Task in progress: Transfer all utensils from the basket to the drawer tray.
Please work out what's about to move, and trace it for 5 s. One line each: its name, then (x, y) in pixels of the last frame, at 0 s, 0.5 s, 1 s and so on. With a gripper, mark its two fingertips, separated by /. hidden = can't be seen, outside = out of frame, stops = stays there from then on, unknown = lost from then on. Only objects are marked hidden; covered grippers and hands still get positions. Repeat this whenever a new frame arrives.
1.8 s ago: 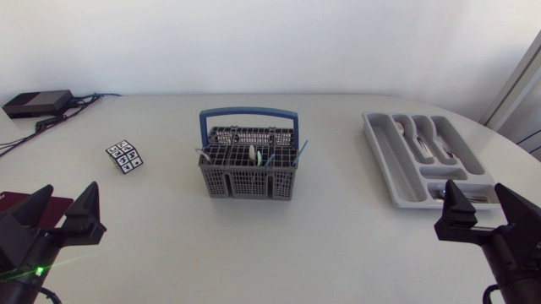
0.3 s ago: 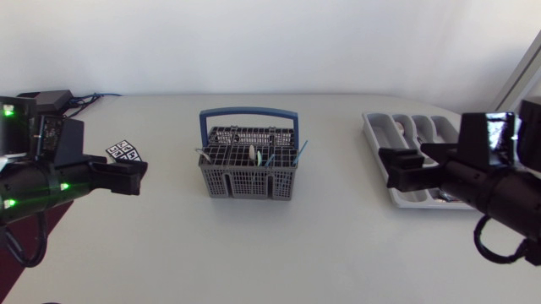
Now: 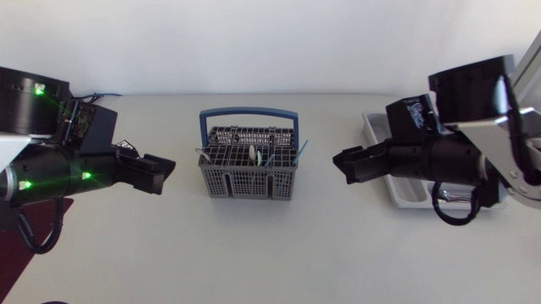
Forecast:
blue straw: (295, 161) (295, 161) (295, 161) (294, 161) (298, 150) (325, 127) (377, 120) (415, 134) (423, 144) (420, 149) (418, 153)
robot's left gripper: (138, 153)/(178, 165) (179, 136)/(217, 152) (211, 140)/(246, 158) (226, 137)/(260, 156) (230, 142)/(263, 163) (238, 149)/(269, 175) (248, 152)/(273, 178) (263, 153)/(279, 171) (271, 147)/(280, 156) (274, 150)/(277, 153) (272, 149)/(273, 150)
robot's right gripper: (331, 162)/(367, 153) (303, 154)/(326, 149) (298, 154)/(307, 152) (294, 158)/(298, 157) (294, 145)/(296, 145) (324, 106)/(326, 106) (381, 107)/(383, 106) (422, 125)/(423, 125) (431, 123)/(432, 124) (429, 126)/(431, 127) (422, 135)/(424, 135)

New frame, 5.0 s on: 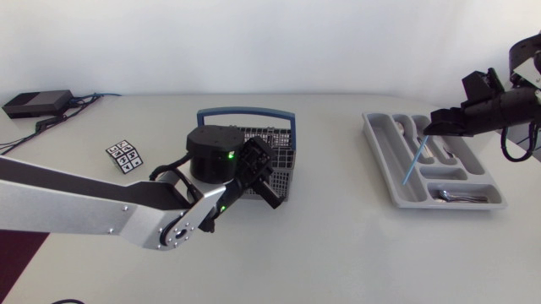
gray cutlery basket with blue handle: (245, 158) (237, 154) stops
blue straw: (418, 153) (412, 163) (405, 164) (398, 174) (396, 181) stops
blue straw: hidden hidden (244, 139) (249, 130) (264, 134) (278, 150) (281, 158) (279, 157) (278, 158) (289, 175) (359, 156)
robot's left gripper: (272, 149)/(273, 150) (265, 131)/(265, 131) (266, 100)/(267, 100) (264, 84)/(265, 84) (276, 80)/(276, 80) (282, 98)/(283, 99) (282, 103)/(282, 103) (282, 103)/(282, 103) (280, 104)/(281, 104) (253, 56)/(269, 49) (191, 26)/(210, 19)
robot's right gripper: (422, 135)/(424, 135) (414, 144)/(415, 144) (401, 145)/(403, 145) (390, 151)/(400, 151) (380, 132)/(403, 131) (326, 158)/(342, 143) (283, 182)/(295, 161) (275, 164)/(280, 156) (273, 166)/(275, 164) (282, 190)/(283, 189) (358, 161)/(359, 161)

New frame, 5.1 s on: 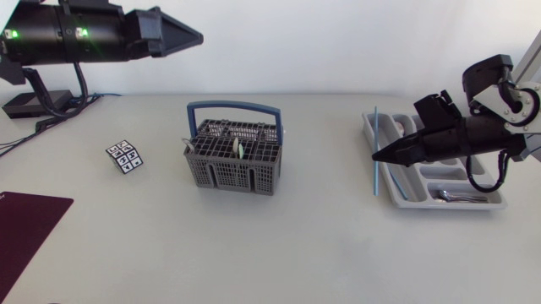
blue straw: (376, 150) (393, 155) (410, 160) (400, 178) stops
robot's left gripper: (185, 40)/(204, 38) (165, 94)/(185, 104) (166, 121)/(186, 135) (201, 131)/(219, 148) (208, 143)/(227, 154) (178, 133)/(197, 140) (155, 133)/(173, 137) (173, 160)/(188, 164) (174, 153)/(189, 157) (157, 144)/(173, 148) (158, 144)/(175, 150)
robot's right gripper: (372, 159)/(373, 159) (405, 157)/(406, 157) (406, 168)/(409, 168) (395, 173)/(413, 172) (360, 160)/(387, 155) (295, 154)/(325, 142) (255, 157)/(286, 142) (250, 164)/(280, 148) (252, 161)/(281, 146) (242, 154)/(269, 140) (249, 151)/(261, 145)

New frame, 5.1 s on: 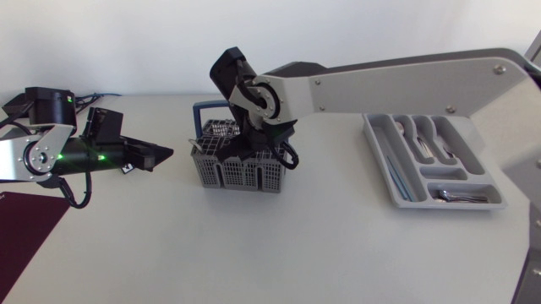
green plastic spoon: hidden hidden hidden hidden (246, 144) (245, 135) (242, 151) (238, 172) (238, 176) (237, 176) (233, 160)
robot's left gripper: (159, 145)/(175, 151) (160, 145)/(177, 151) (161, 144)/(178, 151) (160, 144)/(178, 151) (161, 135)/(179, 145) (185, 143)/(203, 160) (211, 157)/(224, 183) (228, 173)/(239, 202) (234, 180)/(239, 192) (241, 189)/(242, 191) (238, 165)/(238, 165)
robot's right gripper: (250, 151)/(260, 146) (244, 148)/(249, 145) (247, 151)/(248, 150) (245, 148)/(245, 148) (248, 126)/(248, 125) (254, 103)/(255, 102) (249, 133)/(250, 132) (244, 150)/(245, 149) (245, 154)/(246, 153) (247, 150)/(249, 147) (240, 140)/(261, 127)

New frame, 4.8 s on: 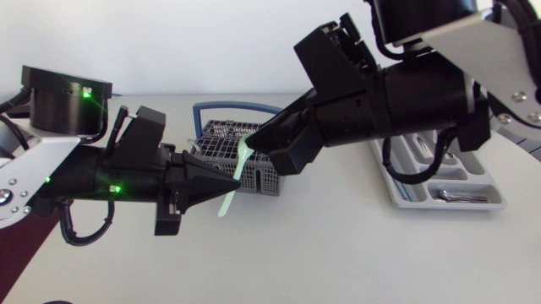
green plastic spoon: (236, 175) (228, 138) (227, 129) (225, 127) (228, 129) (230, 129) (233, 128) (274, 141) (363, 163) (442, 170) (465, 186)
robot's left gripper: (240, 184)/(241, 184) (233, 146)/(234, 146) (232, 137)/(232, 137) (232, 134)/(232, 135) (237, 137)/(237, 138) (237, 137)/(237, 137) (232, 133)/(239, 138) (203, 110)/(221, 120) (203, 117)/(223, 128) (210, 130)/(229, 141) (214, 135)/(233, 147)
robot's right gripper: (244, 145)/(260, 133) (228, 131)/(251, 121) (216, 129)/(233, 123) (220, 129)/(224, 128) (214, 130)/(226, 126) (216, 130)/(224, 127) (220, 128)/(222, 127) (254, 136)/(255, 136) (355, 166)/(356, 165) (437, 172)/(437, 171) (460, 195)/(460, 193)

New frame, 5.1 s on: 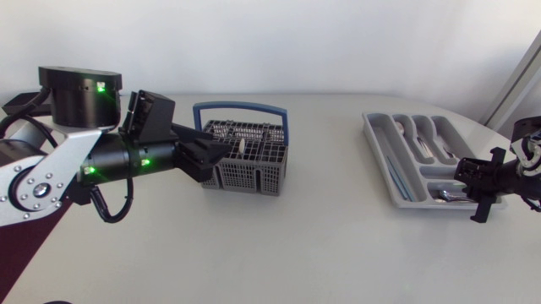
white plastic spoon: (242, 155) (242, 155) (242, 155) (242, 155) hidden hidden hidden hidden (242, 155) (251, 123) (289, 111)
robot's left gripper: (214, 135)/(233, 147) (212, 134)/(232, 145) (198, 125)/(218, 137) (187, 133)/(206, 145) (179, 136)/(197, 147) (179, 138)/(196, 149) (180, 138)/(196, 149) (180, 140)/(197, 151) (183, 144)/(199, 156) stops
robot's right gripper: (462, 194)/(463, 193) (473, 191)/(482, 168) (408, 186)/(423, 156) (301, 166)/(324, 142) (248, 154)/(276, 140) (232, 149)/(253, 143) (233, 148)/(247, 144) (236, 145)/(241, 144) (237, 145)/(238, 144) (238, 124)/(239, 124) (272, 96)/(273, 96)

